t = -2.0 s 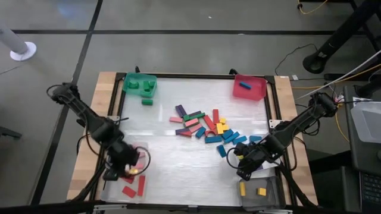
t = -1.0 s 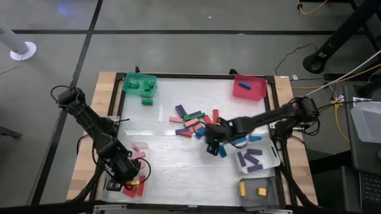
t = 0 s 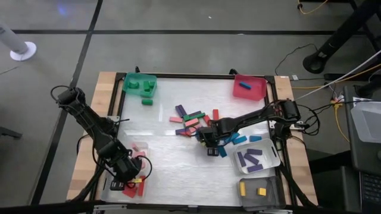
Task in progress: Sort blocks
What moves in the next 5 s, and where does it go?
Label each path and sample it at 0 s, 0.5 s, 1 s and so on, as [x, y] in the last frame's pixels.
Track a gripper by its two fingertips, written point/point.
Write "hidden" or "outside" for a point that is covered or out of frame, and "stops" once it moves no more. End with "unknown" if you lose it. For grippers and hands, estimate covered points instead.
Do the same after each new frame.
long blue block: hidden hidden [240, 88] [244, 86] [249, 83] [252, 82] [248, 84] stops
robot's left gripper: [127, 174]/[125, 181] [129, 172]/[127, 178] [151, 143]/[151, 149] [170, 119]/[172, 126] [190, 112]/[193, 117] [192, 122]/[193, 127] [188, 128]/[189, 133] [187, 129]/[187, 135] [187, 131]/[187, 134] [188, 130]/[188, 131] [156, 152]/[156, 153]
robot's right gripper: [208, 143]/[208, 139] [206, 126]/[206, 121] [227, 94]/[228, 89] [247, 86]/[249, 81] [249, 84]/[252, 80] [247, 83]/[251, 79] [247, 83]/[252, 78] [245, 85]/[252, 79] [242, 87]/[247, 82] [231, 98]/[233, 92] [217, 119]/[217, 112]

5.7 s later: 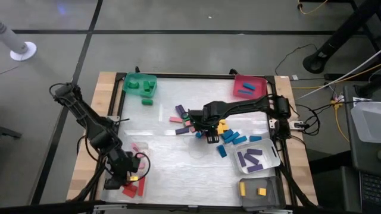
red arch block: hidden hidden hidden hidden hidden [190, 127] [187, 129] [185, 129] [182, 133] [175, 142] [170, 150]
robot's left gripper: [126, 182]/[125, 184] [128, 176]/[128, 181] [134, 173]/[134, 176] [160, 145]/[160, 149] [175, 126]/[175, 131] [182, 119]/[180, 128] [184, 123]/[180, 132] [184, 125]/[182, 130] [184, 125]/[182, 130] [181, 126]/[180, 131] [157, 156]/[156, 161]
robot's right gripper: [210, 134]/[209, 127] [211, 135]/[210, 128] [209, 132]/[209, 131] [204, 127]/[204, 127] [193, 122]/[193, 121] [194, 126]/[194, 125] [185, 128]/[184, 127] [184, 127]/[184, 126] [184, 127]/[184, 124] [194, 120]/[194, 112] [208, 122]/[208, 113]

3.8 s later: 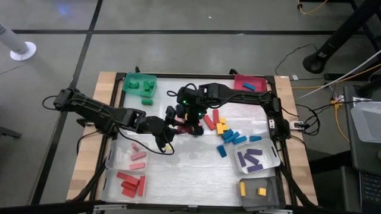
red arch block: [185, 130] [178, 139] [171, 148] hidden hidden hidden hidden [121, 176] stops
blue rectangular block: [221, 151] [221, 151] [221, 151] [221, 151] [221, 151] [221, 151] [221, 151] [221, 151] [218, 143] [219, 116] [231, 92]
robot's left gripper: [183, 125]/[182, 130] [183, 125]/[182, 130] [174, 137]/[173, 142] [129, 180]/[127, 184] [132, 175]/[131, 183] [133, 176]/[130, 183] [133, 175]/[130, 183] [135, 174]/[132, 182] [152, 177]/[149, 184] [175, 142]/[174, 150] [179, 123]/[178, 130]
robot's right gripper: [184, 126]/[184, 125] [187, 124]/[187, 117] [208, 120]/[208, 111] [208, 122]/[208, 114] [207, 131]/[210, 124] [218, 147]/[221, 140] [222, 156]/[227, 150] [217, 153]/[222, 148] [215, 149]/[218, 145] [215, 115]/[217, 110] [230, 86]/[233, 83]

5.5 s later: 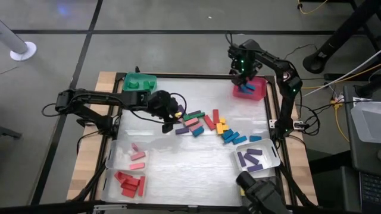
robot's right gripper: [245, 86]/[250, 82] [234, 96]/[240, 92] [227, 112]/[229, 104] [224, 122]/[225, 114] [224, 123]/[225, 116] [220, 122]/[222, 114] [223, 123]/[224, 119] [222, 122]/[224, 118] [239, 136]/[242, 131] [253, 177]/[255, 172] [262, 191]/[264, 185]

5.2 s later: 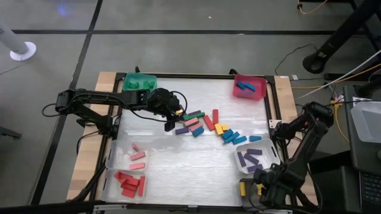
robot's right gripper: [265, 193]/[267, 186] [262, 193]/[266, 183] [238, 176]/[240, 167] [213, 130]/[219, 124] [214, 127]/[221, 122] [215, 130]/[222, 125] [216, 127]/[219, 124] [218, 124]/[222, 121] [235, 158]/[238, 154] [254, 196]/[256, 189] [257, 197]/[260, 191]

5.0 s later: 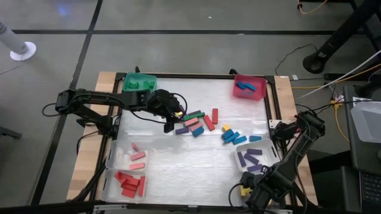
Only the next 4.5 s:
blue rectangular block: [198, 131] [198, 131] [199, 131] [200, 132] [205, 135] [219, 141] [219, 141] hidden hidden hidden
robot's left gripper: [184, 114]/[184, 121] [194, 125]/[195, 132] [196, 129]/[197, 135] [196, 129]/[198, 135] [198, 131]/[199, 134] [200, 131]/[200, 133] [201, 121]/[202, 126] [181, 108]/[182, 112] [173, 110]/[174, 115] [170, 109]/[171, 114]
robot's right gripper: [257, 197]/[260, 191] [252, 194]/[257, 183] [248, 192]/[253, 181] [248, 192]/[253, 181] [245, 188]/[249, 177] [245, 180]/[250, 169] [236, 160]/[237, 149] [218, 148]/[218, 137] [219, 146]/[218, 136] [221, 144]/[220, 136]

